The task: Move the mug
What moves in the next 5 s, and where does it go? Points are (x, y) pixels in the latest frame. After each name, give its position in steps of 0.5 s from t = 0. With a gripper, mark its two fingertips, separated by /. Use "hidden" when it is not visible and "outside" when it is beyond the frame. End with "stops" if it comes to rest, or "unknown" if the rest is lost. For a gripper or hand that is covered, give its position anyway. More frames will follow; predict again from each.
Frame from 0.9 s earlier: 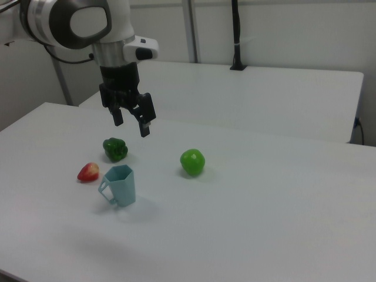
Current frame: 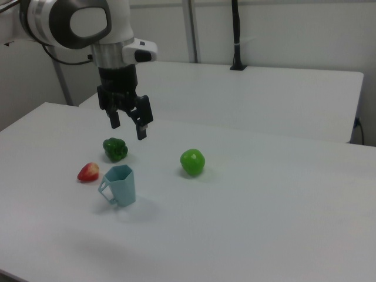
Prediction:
light blue mug: (119, 186) (119, 186) (119, 186) (119, 186) (119, 186) (119, 186) (119, 186) (120, 184) (121, 183) (118, 176) (106, 155)
gripper: (142, 139)/(118, 129) (138, 140)/(114, 130) (115, 164)/(94, 152) (104, 181)/(89, 168) (106, 193)/(92, 180) (109, 198)/(99, 185) (109, 198)/(101, 188) (108, 198)/(103, 192) (108, 197)/(104, 193) (109, 189)/(105, 185) (99, 167)/(95, 163)

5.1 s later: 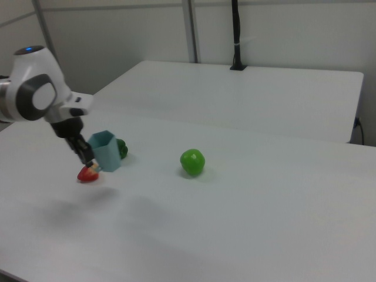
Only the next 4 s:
light blue mug: (103, 152) (83, 159) (63, 167) (59, 171) (59, 174) stops
gripper: (92, 166)/(88, 163) (53, 169)/(49, 166) (48, 179)/(43, 176) (51, 187)/(46, 184) (53, 186)/(39, 179) (59, 163)/(45, 155) (108, 132)/(90, 124) (133, 131)/(112, 122) unknown

